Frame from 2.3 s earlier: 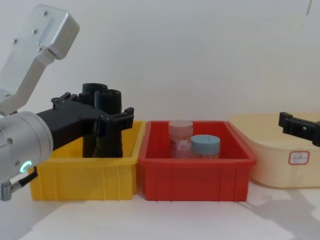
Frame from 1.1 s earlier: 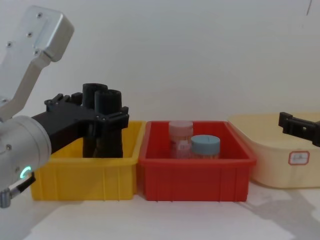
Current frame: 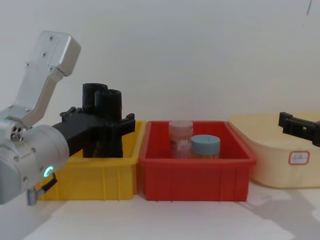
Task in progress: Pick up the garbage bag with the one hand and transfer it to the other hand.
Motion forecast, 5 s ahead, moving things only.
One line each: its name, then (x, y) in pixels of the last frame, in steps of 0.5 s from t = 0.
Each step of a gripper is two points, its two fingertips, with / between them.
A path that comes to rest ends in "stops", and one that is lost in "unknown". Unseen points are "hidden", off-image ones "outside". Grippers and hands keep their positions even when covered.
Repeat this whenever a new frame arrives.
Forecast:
black garbage bag roll: (109, 139) (110, 137) (115, 119) (137, 83) (181, 56) (235, 53) (275, 61) (289, 63) (293, 64) stops
left gripper: (131, 122)/(87, 111) (131, 119)/(97, 112) (131, 100)/(107, 95) (153, 64)/(130, 59) (197, 33)/(177, 28) (253, 28)/(233, 24) (295, 35)/(276, 31) (311, 36)/(291, 32) (315, 36)/(295, 33) stops
right gripper: (283, 121)/(319, 116) (283, 121)/(319, 116) (283, 121)/(319, 116) (283, 121)/(319, 116) (283, 121)/(319, 116) (283, 121)/(319, 116) (283, 121)/(319, 116) (283, 121)/(319, 116) (281, 117)/(319, 114) (275, 113)/(319, 110) (268, 109)/(314, 107)

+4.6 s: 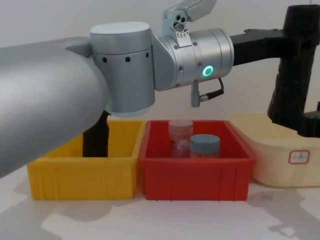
black garbage bag roll: (294, 64) (294, 64) (295, 64) (297, 64) (302, 63) (316, 65) hidden hidden hidden hidden hidden
left gripper: (317, 37)/(296, 33) (317, 37)/(296, 33) (317, 37)/(296, 33) (319, 38)/(294, 33) (319, 40)/(287, 33) (319, 41)/(284, 33) (319, 41)/(282, 33) (319, 40)/(280, 31) (312, 33)/(267, 24) (282, 27)/(234, 15) (237, 30)/(189, 15)
right gripper: (274, 112)/(319, 109) (266, 108)/(313, 106) (266, 107)/(309, 106) (268, 106)/(303, 105) (273, 104)/(303, 102) (296, 103)/(316, 102) (319, 102)/(319, 101) outside outside outside (279, 109)/(307, 106)

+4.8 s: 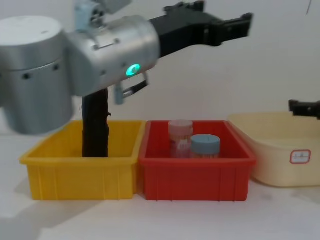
left gripper: (247, 24)/(199, 9) (221, 40)/(173, 25) (194, 56)/(147, 40) (167, 73)/(121, 56) (167, 73)/(119, 56) stops
right gripper: (293, 107)/(319, 105) (258, 111)/(288, 107) (222, 115)/(256, 110) (187, 119)/(223, 112) (186, 127)/(220, 115) (184, 134)/(217, 118) (185, 139)/(218, 121) (189, 141)/(222, 125) (190, 144)/(222, 130) (190, 149)/(219, 136) (194, 143)/(217, 134)

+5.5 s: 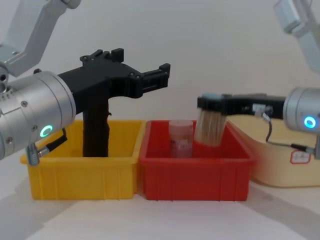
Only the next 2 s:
blue-lidded toothpick jar: (211, 120) (243, 74) (285, 79) (305, 132) (306, 146)
right gripper: (201, 103)/(225, 99) (235, 56)/(255, 55) (275, 61)/(302, 59) (290, 103)/(319, 98) (289, 109)/(319, 105)

